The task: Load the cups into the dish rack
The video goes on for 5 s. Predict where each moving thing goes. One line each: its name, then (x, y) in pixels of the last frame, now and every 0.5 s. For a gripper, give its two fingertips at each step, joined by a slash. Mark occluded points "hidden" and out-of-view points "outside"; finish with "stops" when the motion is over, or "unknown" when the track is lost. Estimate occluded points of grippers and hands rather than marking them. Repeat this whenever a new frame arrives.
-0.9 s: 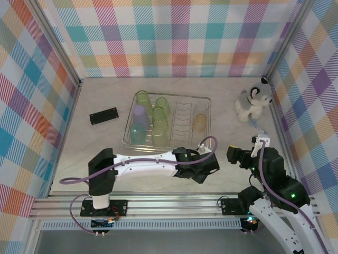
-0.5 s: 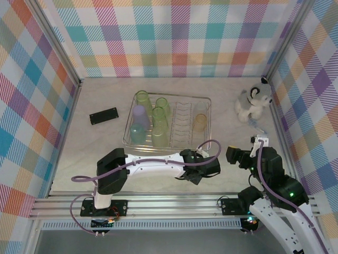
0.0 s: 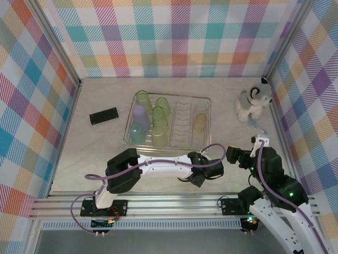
translucent light green cup: hidden hidden (190, 147) (186, 141) (190, 140) (190, 141) (190, 140) (194, 141) (200, 139) stops
robot's left gripper: (190, 173)/(194, 176) (198, 174)/(198, 174) (190, 146)/(190, 147) (187, 138)/(187, 138) (191, 136)/(192, 136) (190, 135)/(191, 135) (188, 134)/(188, 134) (181, 135)/(186, 134) (161, 139)/(174, 139) (136, 138)/(154, 140) (134, 139)/(152, 142)
robot's right gripper: (231, 147)/(251, 148) (232, 147)/(253, 149) (222, 146)/(241, 148) (192, 131)/(203, 132) (190, 133)/(197, 134) (190, 132)/(196, 134) (190, 132)/(194, 135) (195, 135)/(201, 138) (204, 130)/(215, 131) (201, 129)/(212, 128) (195, 132)/(205, 129)

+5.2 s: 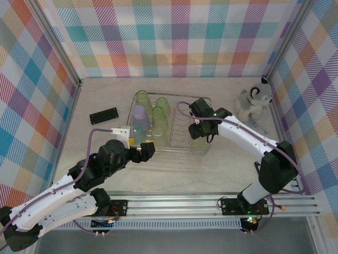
robot's left gripper: (134, 140)/(152, 142) (134, 141)/(152, 143) (134, 141)/(152, 143) (132, 141)/(151, 143) (120, 130)/(142, 135) (79, 122)/(101, 114) (83, 137)/(100, 127) (90, 136)/(107, 127) (94, 134)/(110, 126) (104, 129)/(121, 126) (105, 127)/(122, 125)
robot's right gripper: (195, 132)/(205, 128) (195, 132)/(205, 128) (193, 133)/(203, 129) (191, 134)/(205, 128) (200, 121)/(221, 115) (234, 124)/(256, 122) (251, 125)/(269, 133) (241, 126)/(256, 132) (224, 122)/(240, 122) stops

